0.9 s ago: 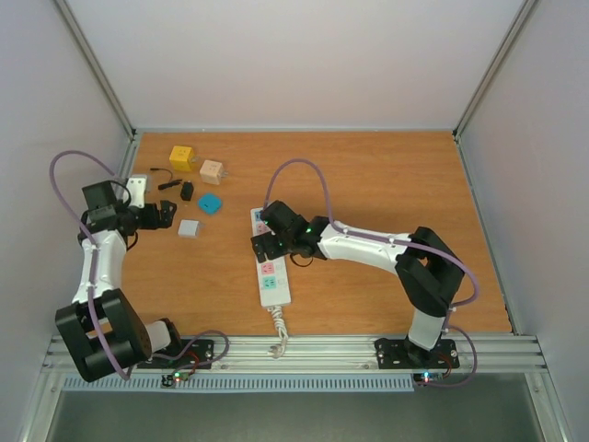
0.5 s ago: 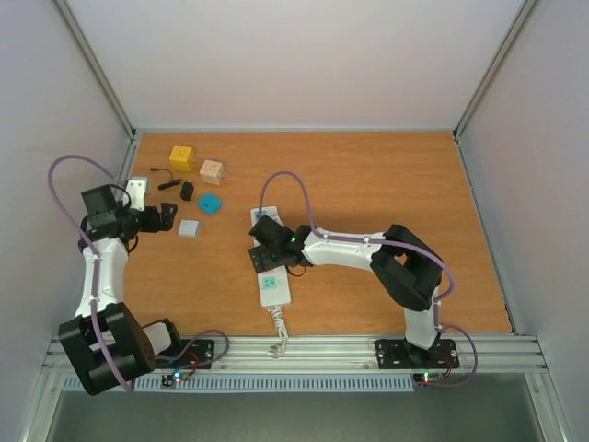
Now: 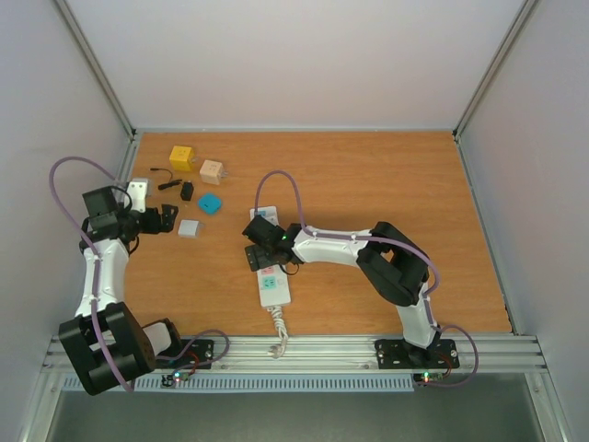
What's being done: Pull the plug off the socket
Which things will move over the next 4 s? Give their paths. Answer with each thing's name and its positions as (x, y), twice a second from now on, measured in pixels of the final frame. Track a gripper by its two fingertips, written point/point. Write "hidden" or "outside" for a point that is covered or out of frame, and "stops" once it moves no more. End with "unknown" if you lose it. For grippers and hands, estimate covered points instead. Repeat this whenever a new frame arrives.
white power strip: (271, 257) (286, 238) (330, 210) (385, 198) (425, 200) (435, 202) stops
robot's left gripper: (146, 206)/(178, 209) (147, 206)/(178, 209) (149, 205)/(179, 209) (149, 205)/(180, 209) (151, 207)/(181, 210) (149, 204)/(179, 208) (141, 168)/(173, 175) (175, 167)/(204, 178) (185, 199)/(214, 210)
robot's right gripper: (254, 261)/(279, 241) (273, 241)/(294, 222) (318, 212)/(337, 196) (372, 198)/(392, 185) (414, 198)/(436, 186) (426, 189)/(450, 177) (403, 148)/(427, 134) (335, 164)/(355, 149) (335, 195)/(356, 183)

